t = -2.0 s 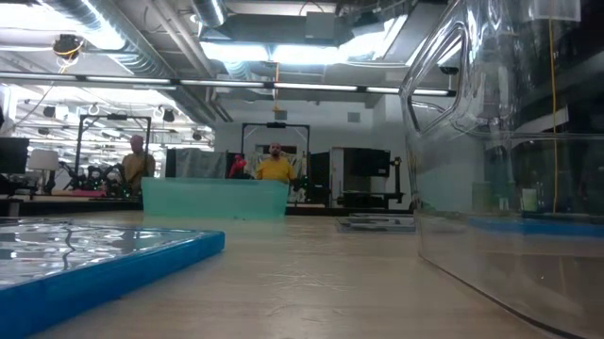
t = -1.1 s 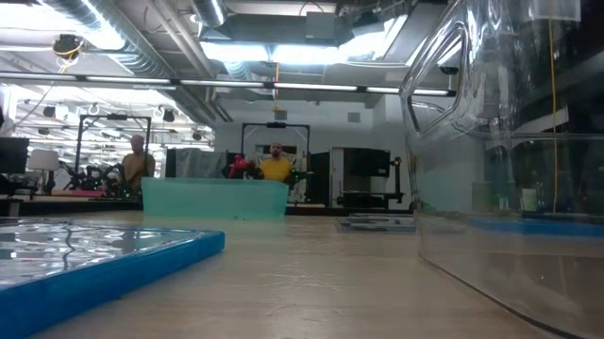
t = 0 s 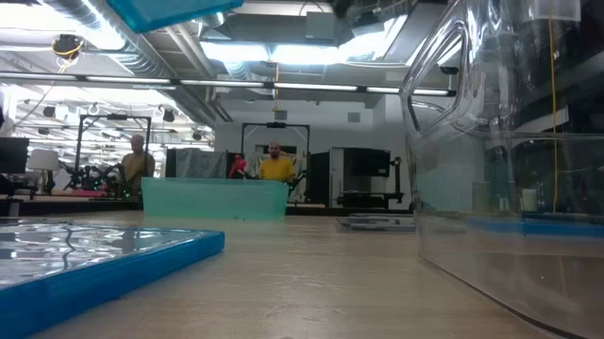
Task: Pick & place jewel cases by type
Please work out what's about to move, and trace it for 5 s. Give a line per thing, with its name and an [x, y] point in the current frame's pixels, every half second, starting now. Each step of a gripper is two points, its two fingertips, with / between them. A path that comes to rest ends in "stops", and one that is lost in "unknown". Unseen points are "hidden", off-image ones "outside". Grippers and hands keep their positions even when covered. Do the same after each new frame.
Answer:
translucent blue jewel case: [170, 2] [181, 16] [214, 22] [226, 18] [233, 25] [246, 69] [240, 69] [234, 113] [229, 156] [226, 174] [222, 180]
robot's left gripper: outside [170, 2]/[170, 1] [214, 12]/[214, 11] [227, 8]/[227, 7] outside outside outside outside outside stops
robot's right gripper: outside outside outside outside [259, 0]/[258, 4] [270, 45]/[271, 48] [263, 41]/[264, 44] [241, 92]/[242, 95] [250, 131]/[252, 134] [255, 143]/[257, 146] [245, 147]/[248, 151]

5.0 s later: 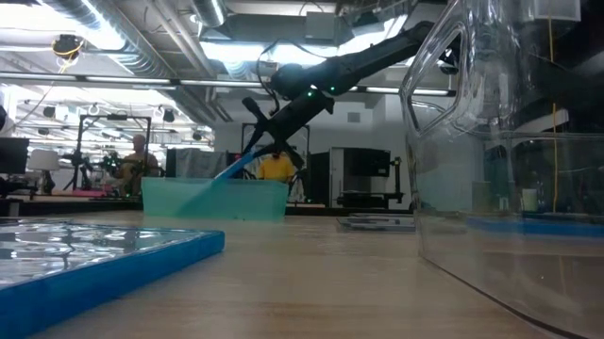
translucent blue jewel case: [222, 180] [219, 184] [221, 185] [225, 185] [229, 185] [228, 186] [231, 186] [227, 186] [226, 185] [230, 185] [233, 186]
robot's right gripper: [245, 147]/[248, 151] [238, 140]/[248, 153] [240, 146]/[253, 160] [254, 148]/[269, 159] [255, 154]/[271, 163] [249, 152]/[265, 161] [257, 159]/[273, 165] [255, 158]/[271, 165] [252, 155]/[267, 163] [256, 157]/[270, 162] [241, 150]/[256, 155]

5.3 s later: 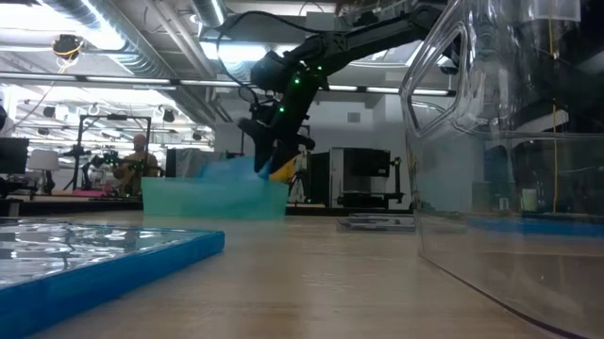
translucent blue jewel case: [234, 186] [236, 184] [230, 184] [216, 200] [204, 213] stops
clear jewel case: [389, 224] [389, 224] [389, 224] [389, 224] [389, 224] [389, 224] [389, 224] [389, 224] [389, 224] [354, 224] [333, 224]
robot's left gripper: outside [168, 0]/outside [168, 0]/outside [168, 0]/outside [158, 8]/[158, 1] [142, 15]/[141, 7] [145, 42]/[144, 35] [194, 52]/[196, 41] [199, 75]/[203, 65] [202, 113]/[207, 106] [191, 166]/[199, 161]
robot's right gripper: [260, 164]/[274, 165] [264, 161]/[278, 161] [268, 159]/[270, 159] [261, 156]/[261, 156] [258, 107]/[259, 108] [344, 107]/[344, 107] [427, 120]/[427, 120] [468, 190]/[468, 190] [463, 229]/[463, 229] [427, 223]/[427, 223] [396, 233]/[396, 233]

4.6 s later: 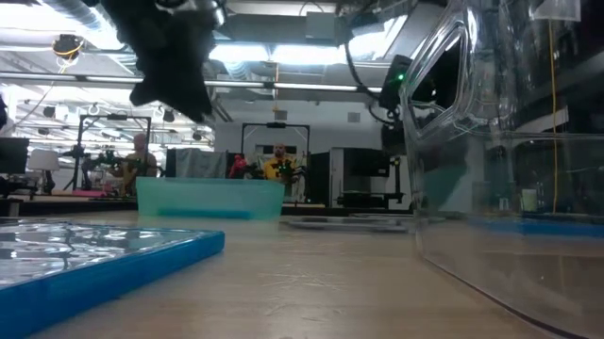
clear jewel case: [345, 224] [330, 224] [316, 224] [303, 223] [305, 223] [310, 211] [314, 200] [316, 191] [318, 182] [310, 187] [294, 202]
robot's left gripper: [201, 124]/[208, 117] [191, 176]/[201, 171] [209, 192]/[227, 177] [225, 219]/[247, 201] [250, 229]/[272, 207] [257, 203]/[276, 180] [269, 164]/[283, 140] [283, 148]/[295, 124] [288, 142]/[299, 119] [293, 135]/[304, 113] [274, 166]/[290, 147]
robot's right gripper: [415, 222]/[415, 222] [391, 232]/[391, 232] [379, 234]/[379, 234] [360, 231]/[360, 231] stops

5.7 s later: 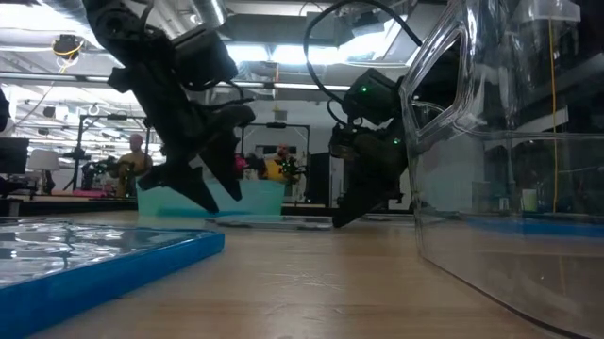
clear jewel case: [272, 222] [274, 223] [277, 216] [279, 205] [282, 193] [285, 182] hidden hidden hidden hidden hidden
robot's left gripper: [216, 212]/[236, 201] [219, 230]/[240, 217] [235, 218]/[253, 203] [270, 148]/[283, 127] [276, 184]/[292, 165] [280, 174]/[287, 166] [280, 142]/[280, 141] [259, 55]/[260, 55] outside outside outside
robot's right gripper: [342, 241]/[342, 241] [341, 240]/[341, 241] [343, 240]/[343, 241] [339, 239]/[339, 240] [339, 240]/[339, 240] [340, 240]/[340, 240] [365, 214]/[365, 214] [359, 115]/[360, 115] [376, 19]/[376, 20] outside outside

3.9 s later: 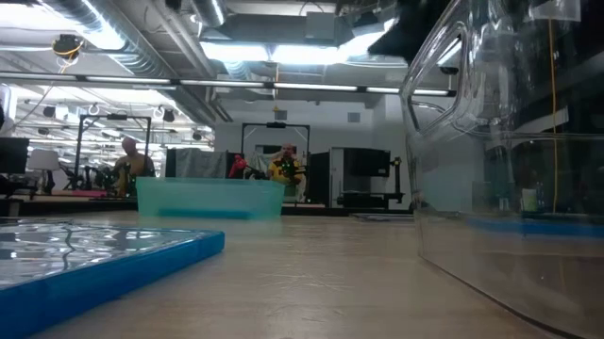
robot's right gripper: [369, 41]/[369, 41] outside outside outside outside outside outside outside outside outside outside

